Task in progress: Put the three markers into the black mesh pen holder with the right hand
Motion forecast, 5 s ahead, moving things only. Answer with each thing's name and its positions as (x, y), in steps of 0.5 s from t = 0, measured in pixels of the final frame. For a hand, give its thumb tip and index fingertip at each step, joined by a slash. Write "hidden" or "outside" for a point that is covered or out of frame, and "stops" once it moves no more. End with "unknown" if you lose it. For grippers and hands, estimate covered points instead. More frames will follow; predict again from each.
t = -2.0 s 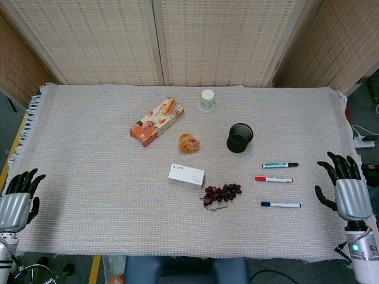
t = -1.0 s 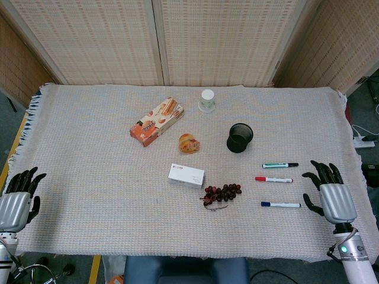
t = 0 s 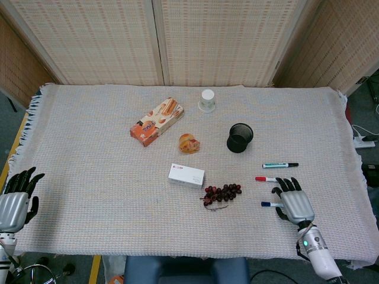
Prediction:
white marker with blue cap: (281, 205) (281, 205) (281, 204) (280, 199) (272, 177) (260, 139) (250, 122) (238, 127) (237, 136) stops
left robot hand: (36, 196)/(44, 174) (35, 196)/(43, 174) (33, 196)/(41, 174) (33, 196)/(41, 173) (32, 196)/(40, 173) (31, 196)/(38, 173) stops
right robot hand: (277, 208)/(272, 192) (269, 209)/(265, 198) (267, 207)/(265, 200) (266, 200)/(265, 195) (259, 175)/(258, 169) (253, 133)/(252, 128) (246, 117)/(245, 112) (235, 122)/(233, 118) (241, 134)/(233, 111) (253, 149)/(248, 133) (291, 187)/(286, 174)

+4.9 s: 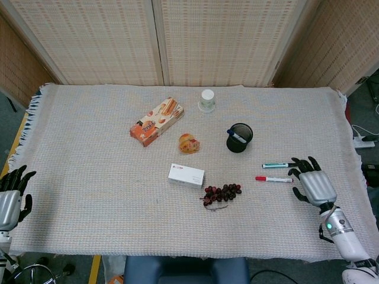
white marker with red cap: (274, 179) (274, 179) (274, 179) (274, 179) (274, 179) (274, 178) (266, 158) (252, 130) (238, 123) (238, 128) (238, 130)
right robot hand: (294, 188)/(289, 175) (277, 185)/(272, 173) (269, 183)/(264, 173) (268, 182)/(263, 174) (266, 182)/(263, 175) (265, 180)/(263, 174) (258, 156)/(257, 150) (248, 126)/(247, 120) (235, 119)/(234, 113) (238, 129)/(236, 111) (246, 144)/(242, 121)

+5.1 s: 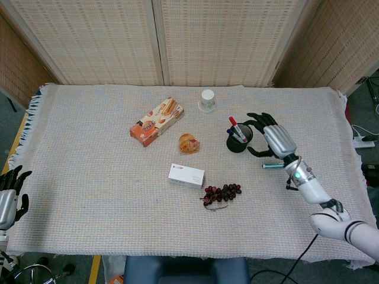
teal marker with black cap: (280, 165) (280, 165) (280, 165) (280, 165) (280, 165) (276, 160) (265, 149) (251, 130) (239, 124) (238, 132) (240, 134)
left robot hand: (25, 195)/(31, 172) (26, 195)/(33, 172) (25, 195)/(31, 172) (23, 195)/(30, 172) (23, 194)/(29, 172) (22, 194)/(28, 171) (21, 194)/(27, 171) (20, 194)/(26, 171) stops
right robot hand: (248, 147)/(243, 124) (296, 179)/(292, 161) (279, 176)/(275, 161) (272, 173)/(268, 161) (269, 170)/(267, 161) (265, 163)/(264, 157) (255, 149)/(254, 142) (243, 126)/(243, 120) (235, 120)/(235, 113) (237, 131)/(235, 121) (245, 138)/(240, 124)

